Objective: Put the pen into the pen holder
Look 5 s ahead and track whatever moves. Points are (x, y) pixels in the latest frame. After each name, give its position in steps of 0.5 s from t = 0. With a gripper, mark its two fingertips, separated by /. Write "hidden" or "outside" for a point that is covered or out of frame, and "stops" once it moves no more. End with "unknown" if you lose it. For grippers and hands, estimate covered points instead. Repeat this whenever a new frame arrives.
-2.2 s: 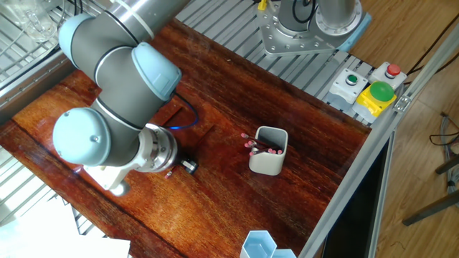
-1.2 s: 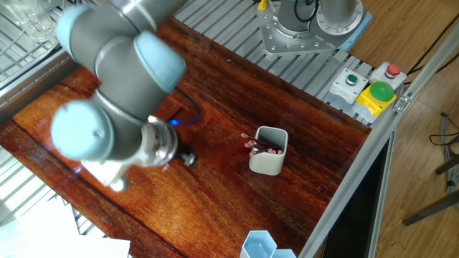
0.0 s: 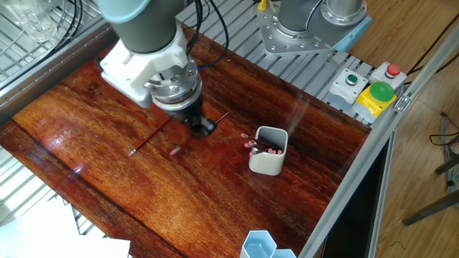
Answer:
red pencil with pink eraser: (200, 133) (190, 143) (180, 154) (172, 161) (168, 166) (169, 165) (190, 141) (228, 111) (227, 113) (237, 100) (243, 93)
gripper: (199, 133)/(199, 133) (182, 154)/(182, 153) (175, 160)/(174, 160) (172, 160)/(172, 160) (166, 170)/(165, 170) (166, 169)/(166, 169) (199, 129)/(199, 129) (229, 109)/(228, 109) (229, 110)/(228, 110) (243, 92)/(242, 92) (241, 90)/(241, 89)

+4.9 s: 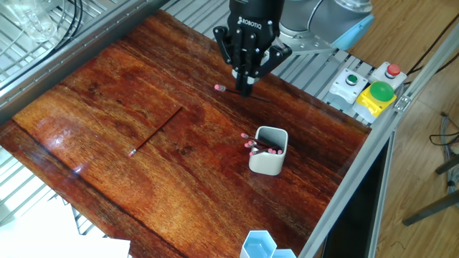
red pencil with pink eraser: (243, 94) (243, 89) (251, 89) (252, 106) (250, 128) (249, 137) (248, 139) (250, 135) (251, 137) (257, 141) (261, 143)
gripper: (244, 90)/(244, 90) (244, 86)/(244, 86) (253, 83)/(252, 83) (253, 102)/(252, 102) (251, 122)/(251, 122) (249, 133)/(248, 133) (247, 136)/(246, 135) (250, 131)/(250, 131) (251, 132)/(251, 132) (254, 138)/(253, 137) (269, 139)/(256, 132)

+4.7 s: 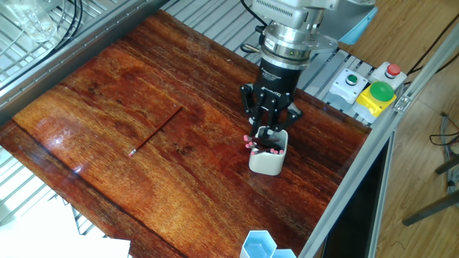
gripper: (266, 140)/(254, 133) (271, 138)/(258, 131) (274, 127)/(262, 120) (259, 104)/(249, 98) (215, 111)/(206, 107) (191, 123)/(191, 123) (189, 122)/(188, 121) (184, 127)/(173, 120) (166, 124)/(157, 119) (168, 132)/(157, 124) (167, 131)/(156, 123)

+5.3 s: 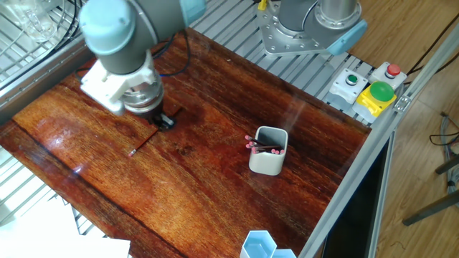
red pencil with pink eraser: (156, 131) (156, 131) (157, 131) (158, 132) (157, 128) (164, 120) (193, 113) (202, 123) (203, 124) (212, 117) (217, 131)
gripper: (162, 129)/(152, 122) (161, 129)/(152, 122) (163, 130)/(155, 124) (160, 130)/(157, 128) (158, 127)/(158, 126) (168, 118)/(167, 117) (201, 106)/(201, 105) (208, 117)/(207, 116) (206, 124)/(205, 123) (219, 113)/(219, 113) (224, 127)/(223, 127)

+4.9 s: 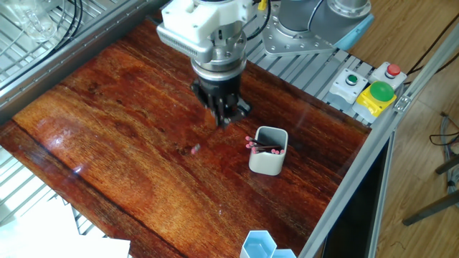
red pencil with pink eraser: (217, 129) (218, 138) (240, 110) (259, 110) (264, 110) (265, 102) (265, 102) (264, 102) (266, 110) (267, 126) (263, 137)
gripper: (224, 126)/(224, 125) (226, 130)/(226, 130) (247, 106)/(247, 106) (265, 106)/(265, 106) (268, 111)/(267, 110) (268, 101)/(268, 100) (264, 104)/(263, 104) (265, 101)/(265, 101) (269, 106)/(268, 106) (268, 122)/(268, 122) (263, 133)/(262, 133)

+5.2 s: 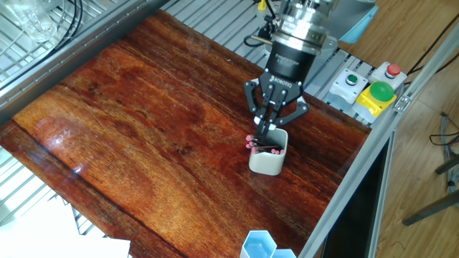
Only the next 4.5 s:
gripper: (262, 135)/(261, 135) (261, 140)/(261, 139) (265, 140)/(260, 138) (277, 141)/(260, 133) (275, 130)/(262, 124) (266, 93)/(260, 90) (255, 83)/(254, 82) (250, 94)/(249, 94) (246, 96)/(246, 95) (224, 89)/(223, 89)

